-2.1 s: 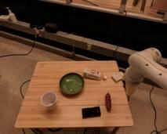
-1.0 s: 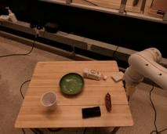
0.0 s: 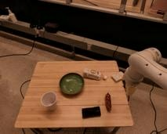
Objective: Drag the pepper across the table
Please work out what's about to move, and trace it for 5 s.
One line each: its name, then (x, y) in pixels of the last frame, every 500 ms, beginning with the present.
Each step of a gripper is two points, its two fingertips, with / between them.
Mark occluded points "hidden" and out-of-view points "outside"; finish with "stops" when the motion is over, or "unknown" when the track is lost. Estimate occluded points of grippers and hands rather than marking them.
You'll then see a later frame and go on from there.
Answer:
robot's right gripper: (128, 95)/(124, 80) (127, 96)/(118, 81) (125, 99)/(111, 86) (121, 100)/(106, 91) (125, 102)/(108, 94) (125, 102)/(109, 96) (123, 99)/(108, 94) (119, 99)/(105, 94) (116, 101)/(103, 95) (113, 100)/(102, 96) (112, 101)/(102, 97)

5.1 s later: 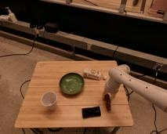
dark red pepper: (108, 102) (108, 102) (112, 99) (108, 92) (104, 86) (97, 86) (91, 87) (85, 89) (80, 91) (75, 93) (70, 95)
green plate: (72, 84) (72, 84) (72, 84) (72, 84) (72, 84) (72, 84) (72, 84) (70, 84) (68, 83) (64, 82) (62, 81)
robot's right gripper: (111, 100)/(103, 97) (109, 98)/(107, 97) (115, 97)/(110, 94) (114, 88)/(108, 85) (108, 84)/(102, 82) (102, 82)/(97, 79) (95, 84)/(90, 81) (90, 85)/(84, 83) (84, 87)/(78, 84) (78, 89)/(73, 87) (74, 90)/(69, 88)

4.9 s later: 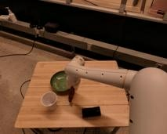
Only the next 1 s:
dark red pepper: (71, 95) (67, 96) (64, 98)
robot's right gripper: (75, 90)/(70, 88) (71, 91)/(65, 89) (67, 93)/(61, 92)

